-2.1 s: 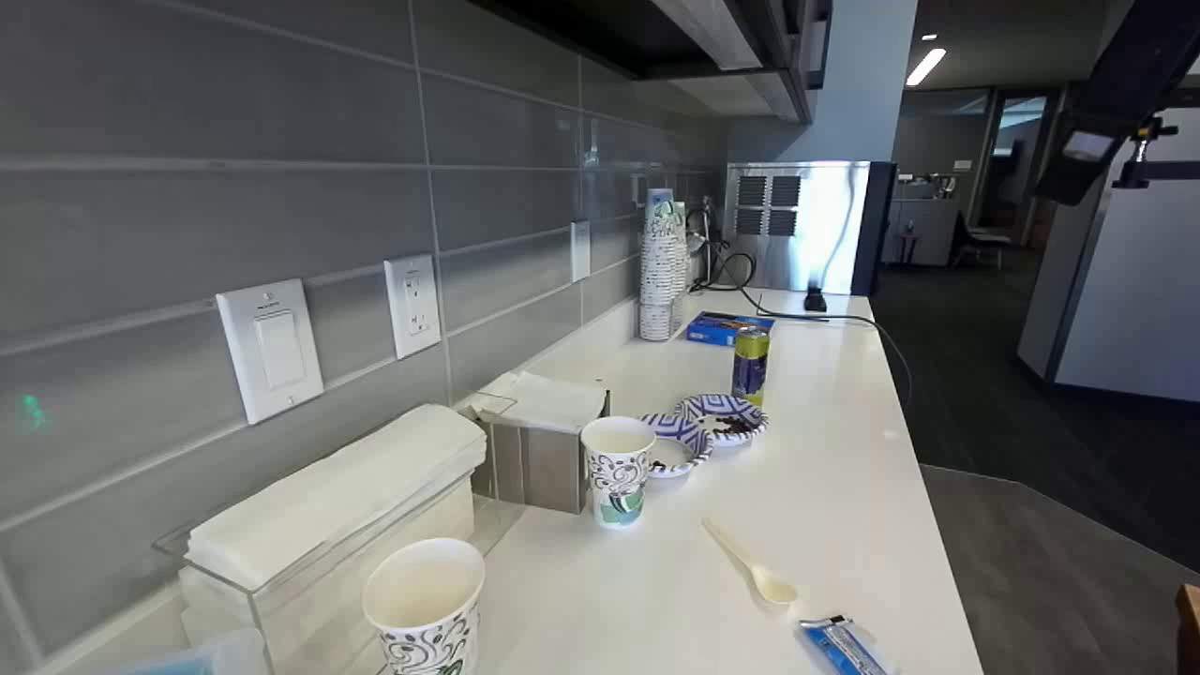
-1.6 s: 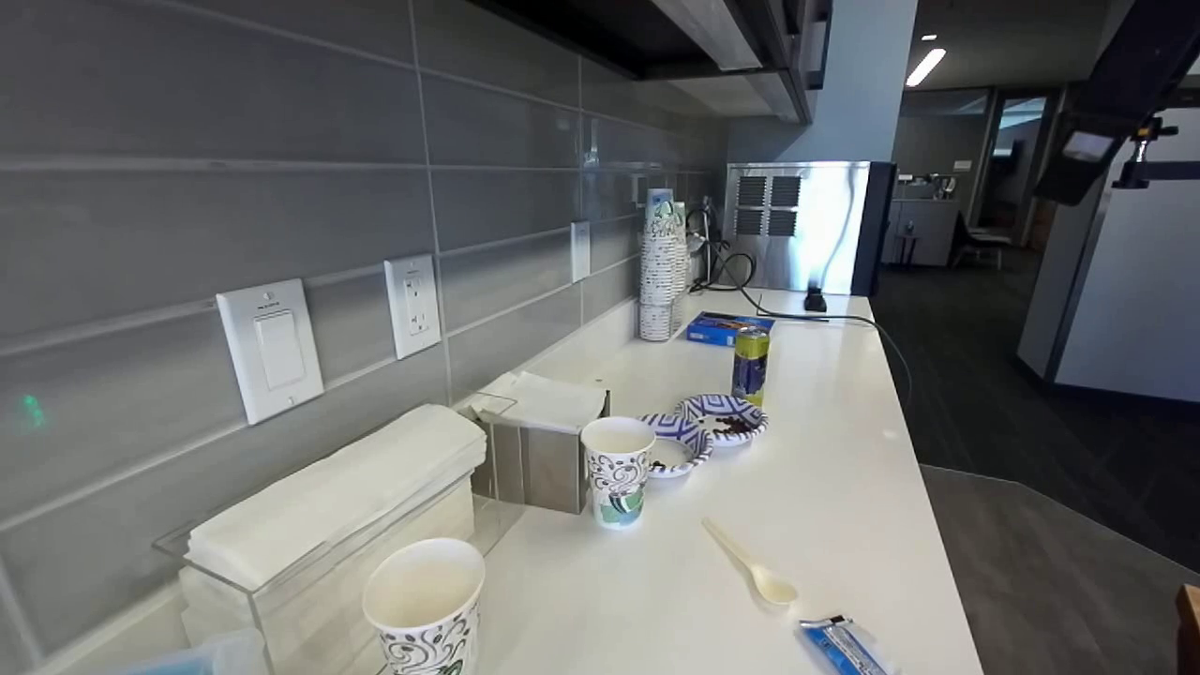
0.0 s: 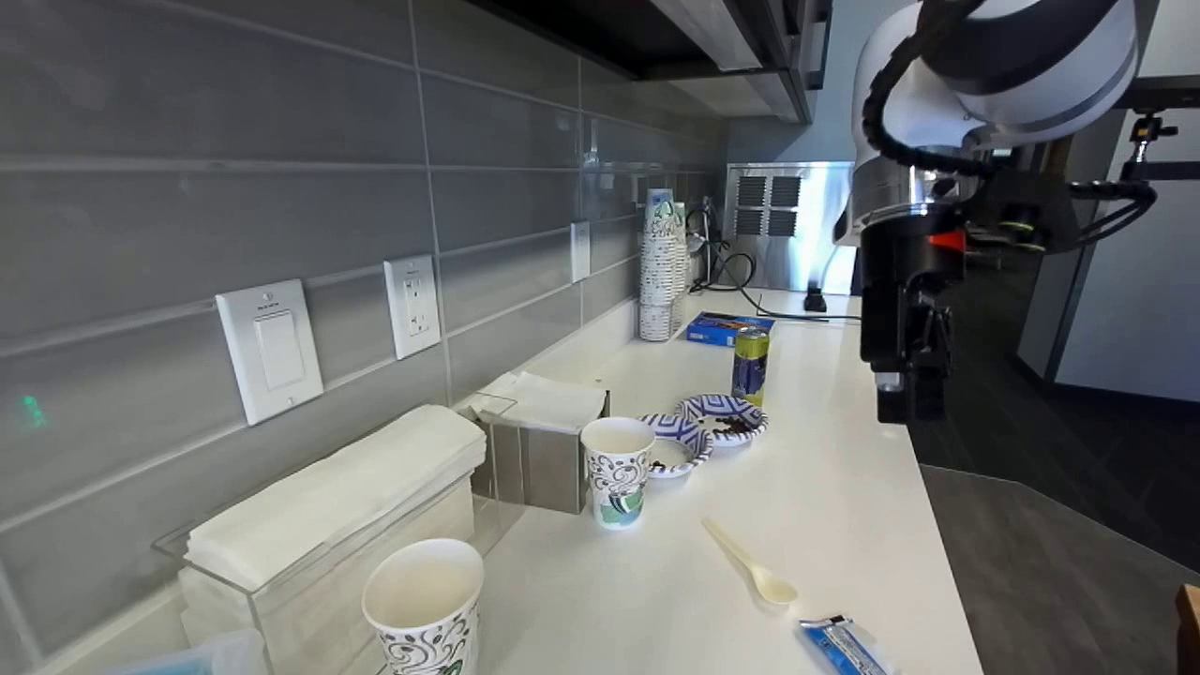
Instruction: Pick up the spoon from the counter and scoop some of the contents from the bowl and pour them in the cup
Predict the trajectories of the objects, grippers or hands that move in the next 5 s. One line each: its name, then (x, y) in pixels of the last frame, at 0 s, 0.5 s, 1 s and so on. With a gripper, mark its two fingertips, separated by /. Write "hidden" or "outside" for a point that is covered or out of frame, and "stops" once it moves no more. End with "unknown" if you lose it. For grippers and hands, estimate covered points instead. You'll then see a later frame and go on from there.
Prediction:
cream plastic spoon: (754, 566) (754, 566) (754, 566) (754, 566) (754, 566) (754, 566) (754, 566) (754, 566) (753, 545) (746, 489) (737, 412)
gripper: (930, 423)/(898, 426) (894, 463)/(853, 472) (837, 480)/(790, 490) (827, 485)/(781, 496) (818, 488)/(765, 502) (800, 522)/(744, 539) (769, 549)/(738, 558) (757, 562)/(737, 568) (752, 558)/(743, 561) (764, 472)/(754, 474) (753, 401)/(743, 401)

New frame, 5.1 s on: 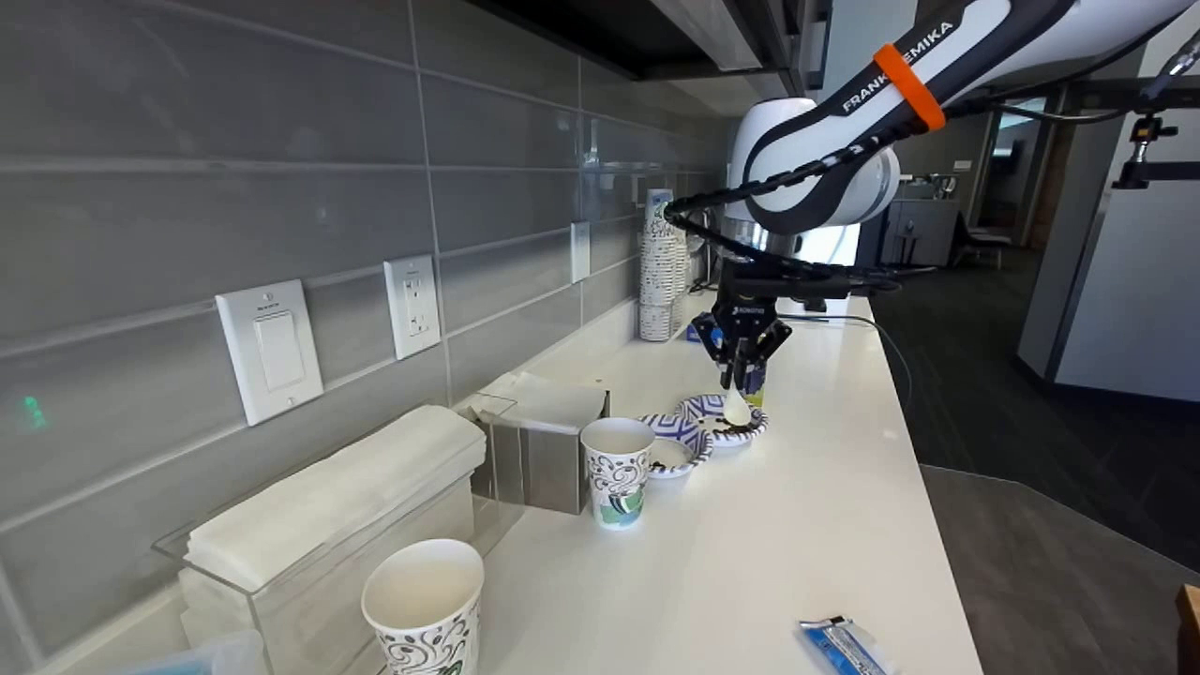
cream plastic spoon: (735, 392) (712, 387) (688, 383) (664, 392) (647, 406) (642, 413) (636, 414) (646, 416) (662, 429) (669, 431) (675, 430)
gripper: (738, 388)/(729, 388) (725, 373)/(716, 372) (699, 377)/(691, 375) (667, 395)/(659, 393) (650, 409)/(642, 407) (648, 410)/(640, 408) (643, 414)/(635, 412) (647, 424)/(638, 423) (662, 434)/(654, 433) (672, 449)/(663, 449) (682, 453)/(673, 453)

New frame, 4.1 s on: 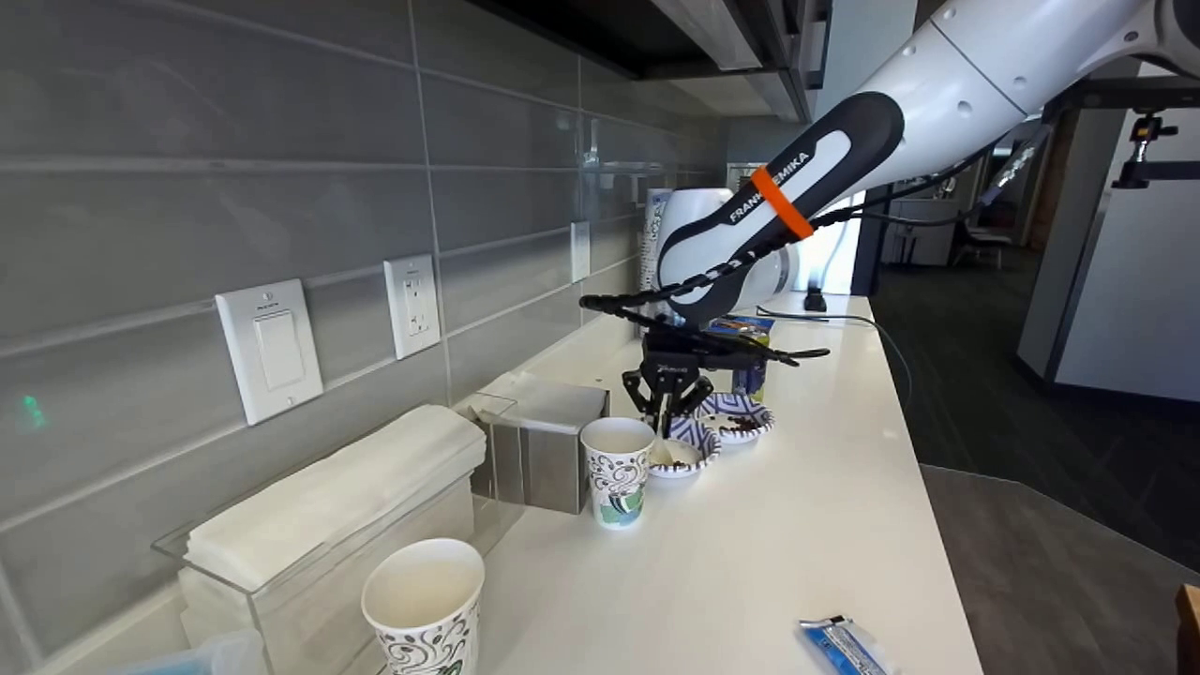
cream plastic spoon: (664, 431) (670, 431) (676, 430) (676, 423) (652, 390) (626, 379) (612, 383) (610, 387) (612, 389) (610, 382) (602, 372)
gripper: (664, 435)/(656, 435) (673, 451)/(664, 451) (684, 452)/(675, 452) (686, 428)/(677, 426) (660, 393)/(651, 390) (634, 384)/(625, 382) (615, 388)/(605, 385) (620, 395)/(611, 392) (617, 395)/(608, 392) (615, 389)/(608, 384) (603, 380)/(598, 374)

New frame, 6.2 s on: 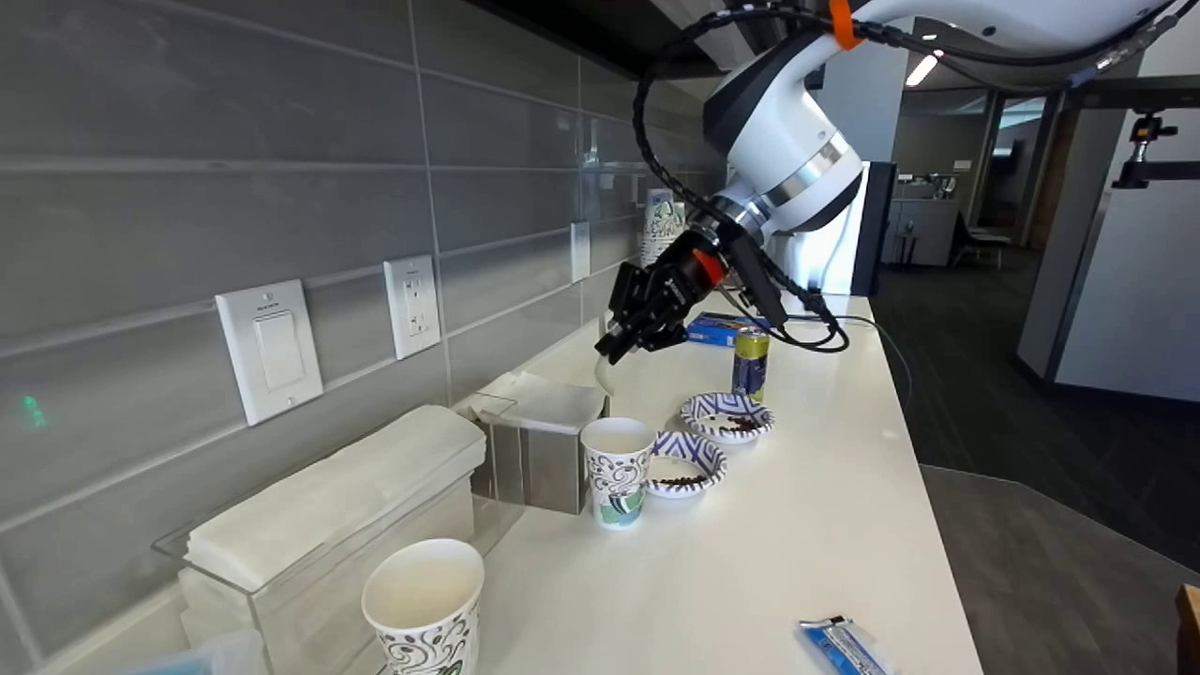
cream plastic spoon: (604, 358) (673, 374) (744, 424) (756, 485) (738, 510) (724, 518) (703, 539) (694, 565) (689, 578) stops
gripper: (608, 364)/(602, 358) (679, 382)/(671, 376) (750, 423)/(743, 422) (770, 491)/(767, 495) (747, 509)/(746, 515) (733, 512)/(734, 518) (708, 533)/(710, 540) (699, 556)/(702, 564) (684, 557)/(694, 581) (622, 478)/(634, 537) (625, 433)/(620, 497)

